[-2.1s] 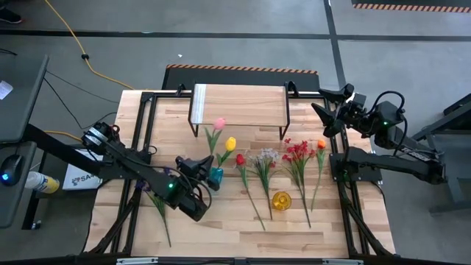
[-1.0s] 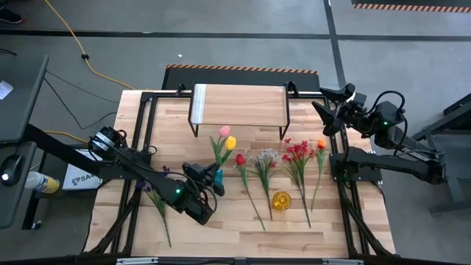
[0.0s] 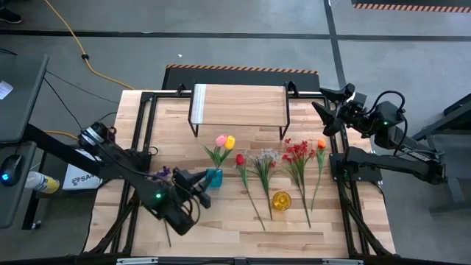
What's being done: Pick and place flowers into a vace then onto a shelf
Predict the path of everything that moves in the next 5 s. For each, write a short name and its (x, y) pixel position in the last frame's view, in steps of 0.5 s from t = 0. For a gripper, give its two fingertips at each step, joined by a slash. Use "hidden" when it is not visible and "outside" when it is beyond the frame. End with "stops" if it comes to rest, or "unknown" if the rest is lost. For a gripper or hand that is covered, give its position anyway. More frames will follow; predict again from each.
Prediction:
purple flower bunch: (160, 199) (160, 199) (160, 199) (160, 199) (160, 199) (160, 199) (160, 199) (161, 198) (163, 198) (167, 197) (172, 195)
robot's left gripper: (208, 172)/(213, 177) (189, 214)/(191, 216) (171, 234)/(173, 234) (161, 231)/(166, 232) (158, 225)/(169, 227) (158, 214)/(169, 214) (158, 213)/(169, 214) (155, 213)/(166, 212) (162, 206)/(165, 206) (167, 205)/(168, 205) (168, 204)/(169, 204)

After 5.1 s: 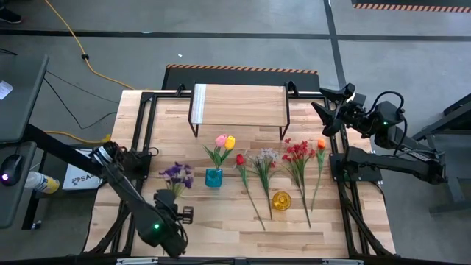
purple flower bunch: (173, 195) (192, 194) (207, 190) (210, 177) (213, 165) (205, 146) (194, 130) (185, 130) (184, 130) (191, 131) (195, 132)
robot's left gripper: (172, 207)/(172, 207) (185, 214)/(185, 214) (206, 201)/(207, 202) (210, 186)/(211, 187) (213, 168)/(214, 168) (202, 147)/(203, 147) (190, 133)/(190, 134) (182, 133)/(183, 133) (191, 143)/(192, 143) (199, 137)/(199, 138) (202, 140)/(203, 140)

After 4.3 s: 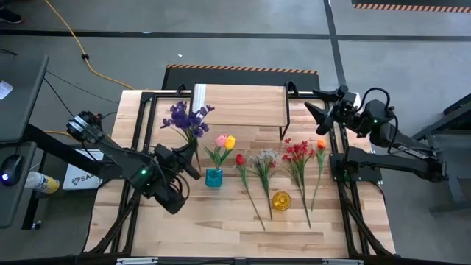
purple flower bunch: (189, 130) (193, 131) (197, 132) (202, 137) (204, 141) (205, 150) (204, 154) (203, 157) (201, 158) stops
robot's left gripper: (197, 140)/(197, 141) (199, 138)/(200, 138) (204, 142)/(204, 142) (207, 146)/(208, 146) (209, 149)/(210, 150) (208, 160)/(210, 161) (209, 163)/(211, 164) (208, 166)/(211, 168) (206, 167)/(215, 173) (199, 193)/(207, 205) (191, 210)/(197, 221)
robot's right gripper: (305, 102)/(311, 90) (305, 102)/(311, 90) (305, 103)/(311, 90) (305, 103)/(311, 90) (305, 103)/(311, 90) (305, 102)/(312, 90) (305, 103)/(311, 90) (305, 103)/(311, 90) (305, 103)/(311, 90) (303, 107)/(309, 93) (306, 131)/(301, 117)

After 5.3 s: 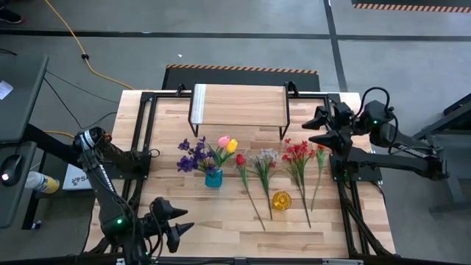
robot's left gripper: (188, 212)/(195, 224) (187, 222)/(193, 234) (187, 223)/(193, 235) (187, 223)/(193, 235) (187, 222)/(193, 235) (187, 222)/(193, 235) stops
robot's right gripper: (309, 140)/(301, 128) (294, 157)/(286, 146) (284, 170)/(281, 159) (294, 173)/(299, 165) (297, 174)/(305, 168) (297, 175)/(306, 171) (297, 173)/(307, 170) (293, 175)/(303, 171) (294, 172)/(301, 169) (297, 171)/(298, 170) (294, 167)/(295, 167)

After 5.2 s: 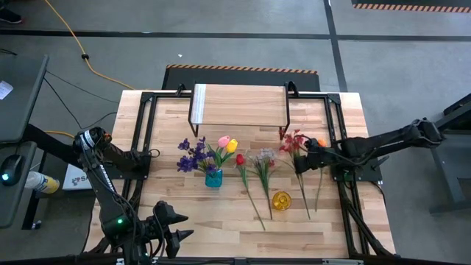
red flower bunch: (297, 162) (300, 144) (302, 127) (302, 113) (296, 110) (287, 127) (275, 147) (261, 165) (244, 159) (238, 156) (227, 159)
robot's right gripper: (294, 164)/(294, 164) (294, 155)/(295, 155) (304, 129)/(304, 129) (304, 119)/(304, 119) (294, 119)/(294, 119) (283, 137)/(283, 136) (264, 157)/(264, 157) (248, 168)/(248, 167) (235, 162)/(235, 162) (231, 157)/(231, 157) (218, 162)/(218, 162)

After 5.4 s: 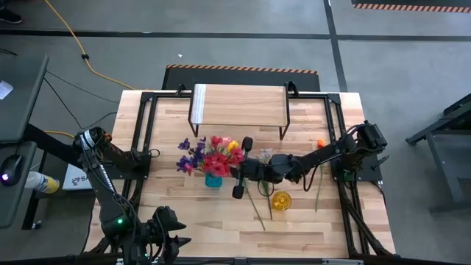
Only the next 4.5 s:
red flower bunch: (218, 161) (218, 162) (218, 163) (219, 170) (219, 175) stops
robot's right gripper: (216, 162)/(216, 162) (215, 165)/(215, 164) (215, 167)/(215, 164) (215, 171)/(216, 166) (216, 181)/(217, 171) (222, 182)/(222, 171) (235, 188)/(234, 176) (257, 187)/(257, 176) (267, 182)/(269, 174) (266, 181)/(269, 174)

